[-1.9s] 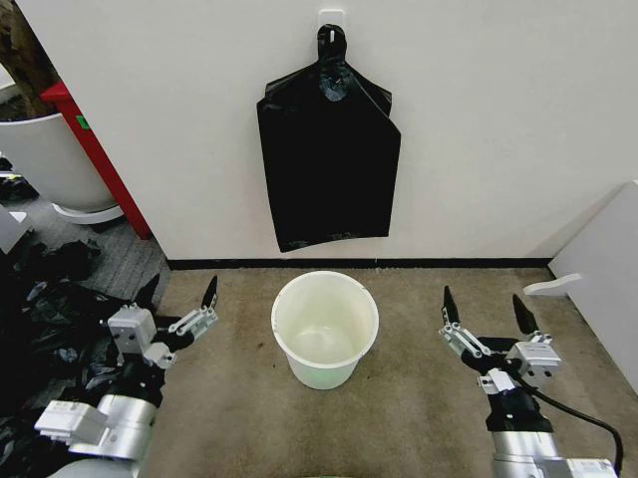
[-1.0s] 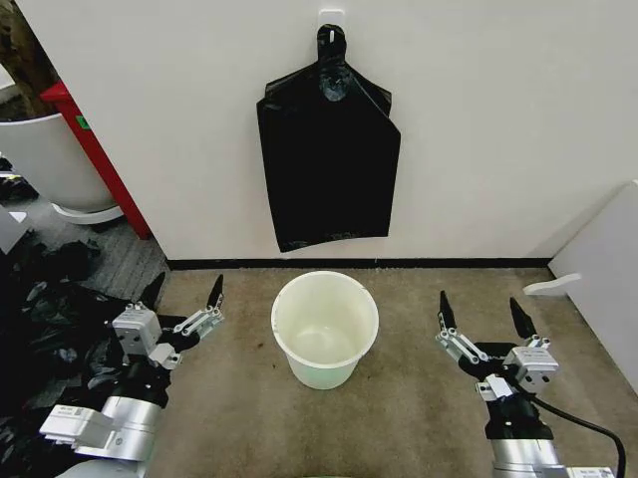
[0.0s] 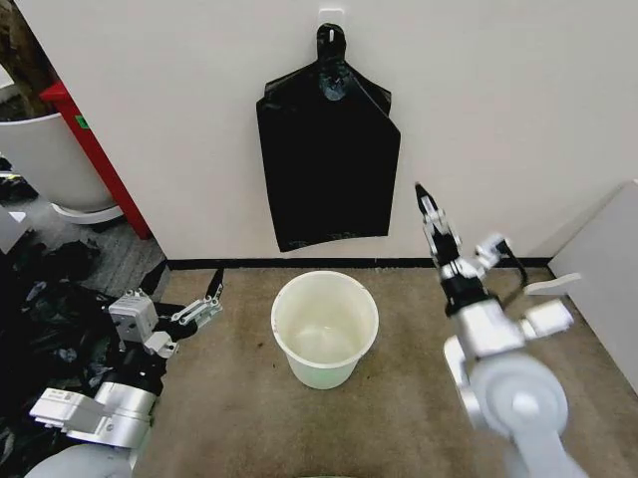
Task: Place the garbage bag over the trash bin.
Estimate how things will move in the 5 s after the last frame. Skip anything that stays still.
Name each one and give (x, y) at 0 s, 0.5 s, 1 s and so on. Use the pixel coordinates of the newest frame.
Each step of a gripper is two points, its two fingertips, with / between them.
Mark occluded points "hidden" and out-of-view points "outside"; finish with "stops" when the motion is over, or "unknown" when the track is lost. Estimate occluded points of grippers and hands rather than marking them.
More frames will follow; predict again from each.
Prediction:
robot's left gripper: (165, 263)/(219, 268) (156, 274)/(210, 277) (150, 280)/(203, 281) (146, 283)/(200, 283) (151, 282)/(204, 283) stops
robot's right gripper: (430, 220)/(423, 195) (361, 154)/(357, 120) (342, 113)/(337, 75) (342, 103)/(336, 65) (338, 88)/(331, 47) (334, 95)/(327, 54) (338, 88)/(331, 46) (337, 82)/(330, 40) (335, 70)/(332, 46) (338, 66)/(338, 65) (334, 106)/(334, 106)

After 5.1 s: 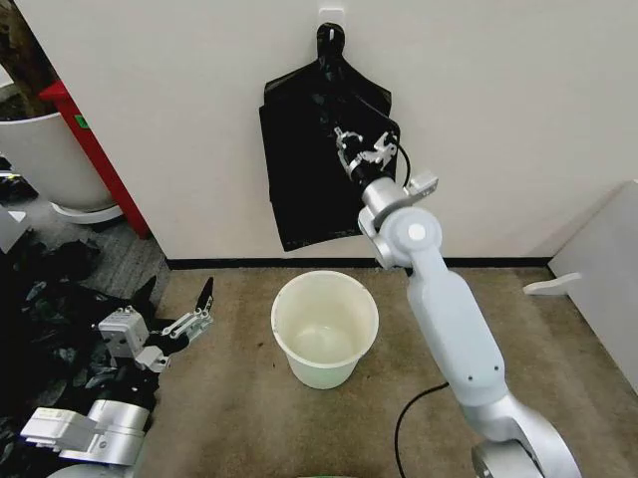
black garbage bag: (329, 161) (330, 160) (332, 165) (332, 170) (331, 173) (329, 177) (331, 178) (331, 171) stops
robot's left gripper: (154, 280)/(208, 280) (155, 280)/(209, 281) (157, 278)/(210, 280) (162, 275)/(214, 277) (165, 273)/(217, 276) (166, 271)/(219, 274) (192, 249)/(243, 263) (202, 214)/(253, 233) (212, 154)/(262, 177) (257, 122)/(301, 153) (280, 115)/(319, 151)
robot's right gripper: (333, 118)/(333, 118) (331, 163)/(331, 163) (330, 202)/(330, 201) (336, 233)/(336, 232) (332, 253)/(332, 253) (332, 266)/(332, 266) (333, 260)/(333, 260) (332, 228)/(332, 228) (311, 238)/(311, 238) (321, 222)/(321, 222) (321, 223)/(321, 223)

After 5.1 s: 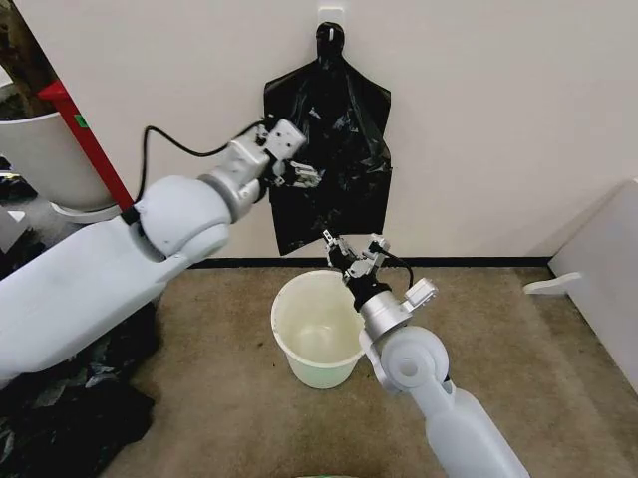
black garbage bag: (328, 167) (332, 168) (334, 168) (334, 168) (330, 168) (326, 167) (308, 169) (320, 168) (330, 169) stops
robot's left gripper: (289, 123)/(325, 159) (301, 112)/(335, 150) (311, 105)/(343, 145) (300, 115)/(329, 148) (296, 129)/(306, 141) (275, 127)/(276, 127) (232, 113)/(232, 113) (239, 121)/(239, 121) (248, 161)/(248, 161) (241, 187)/(241, 187) (241, 190)/(245, 192)
robot's right gripper: (321, 222)/(321, 222) (337, 225)/(337, 225) (343, 221)/(343, 221) (344, 220)/(344, 220) (348, 221)/(348, 221) (353, 223)/(353, 223) (352, 225)/(352, 225) (350, 228)/(350, 228) (365, 225)/(350, 225) (366, 182)/(325, 206) (349, 175)/(320, 195)

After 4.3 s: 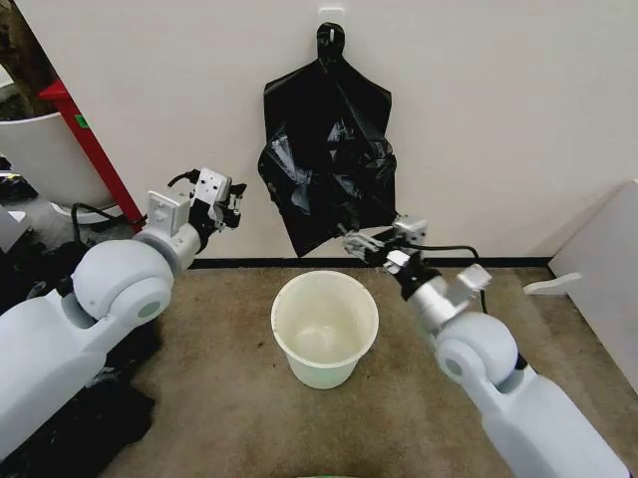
robot's left gripper: (243, 184)/(243, 184) (241, 189)/(241, 189) (236, 196)/(254, 205) (226, 203)/(267, 225) (228, 200)/(272, 225) (236, 208)/(279, 233) (236, 213)/(279, 238) (238, 211)/(281, 236) (238, 209)/(282, 233) (240, 208)/(284, 232) (243, 211)/(286, 235)
robot's right gripper: (373, 201)/(341, 211) (353, 175)/(315, 200) (347, 172)/(322, 190) (347, 170)/(326, 187) (350, 174)/(347, 176) (343, 174)/(343, 174) (338, 168)/(321, 181) (359, 173)/(330, 197) (355, 177)/(342, 186) (354, 179)/(354, 179) (354, 164)/(354, 164)

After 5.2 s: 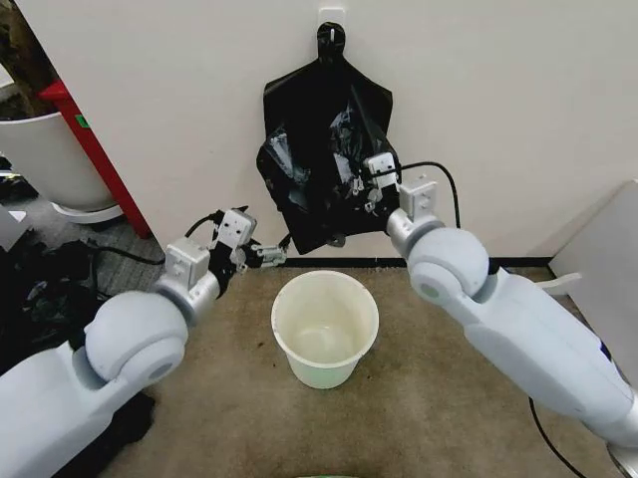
black garbage bag: (328, 170) (330, 171) (331, 172) (331, 173) (329, 176) (322, 200) (328, 213) (336, 223) (354, 205) (365, 182) (343, 205)
robot's left gripper: (246, 211)/(289, 234) (251, 154)/(294, 168) (270, 160)/(311, 173) (277, 162)/(304, 170) (272, 152)/(278, 153) (257, 180)/(257, 180) (252, 174)/(252, 174) (272, 193)/(272, 193) (274, 147)/(275, 147) (293, 99)/(293, 99) (255, 147)/(255, 148)
robot's right gripper: (353, 163)/(353, 163) (357, 168)/(356, 168) (357, 154)/(357, 154) (357, 157)/(357, 157) (380, 160)/(380, 160) (397, 185)/(396, 185) (407, 164)/(407, 164) (393, 182)/(393, 182) (434, 117)/(434, 117) (476, 43)/(476, 43) (423, 103)/(423, 103)

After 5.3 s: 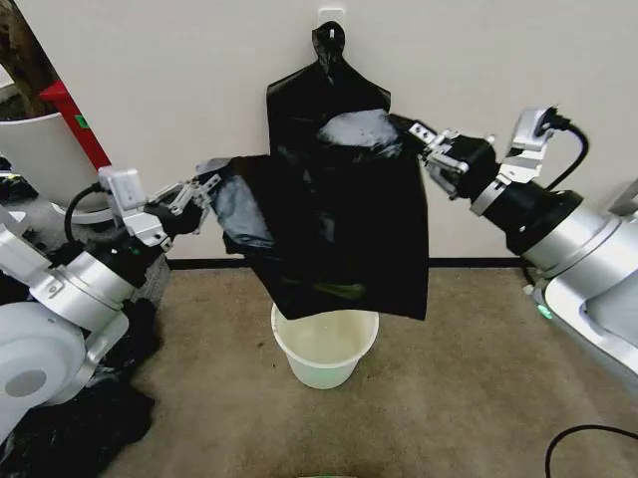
black garbage bag: (332, 217) (318, 230) (311, 241) (319, 255) (325, 272) (335, 276) (335, 295) (326, 322) (325, 336) (327, 352) (325, 358)
robot's left gripper: (226, 161)/(226, 161) (198, 171)/(198, 171) (221, 191)/(222, 191) (234, 206)/(234, 206) (252, 237)/(252, 237) (293, 222)/(293, 222) (294, 256)/(294, 256) (280, 297)/(280, 297) (260, 311)/(260, 311) (267, 348)/(267, 348) (258, 359)/(258, 359)
robot's right gripper: (401, 117)/(401, 117) (324, 132)/(324, 132) (342, 152)/(342, 152) (366, 189)/(365, 189) (366, 206)/(366, 206) (377, 216)/(377, 216) (374, 247)/(374, 247) (382, 289)/(382, 289) (405, 335)/(404, 335) (398, 375)/(398, 375) (399, 385)/(399, 385)

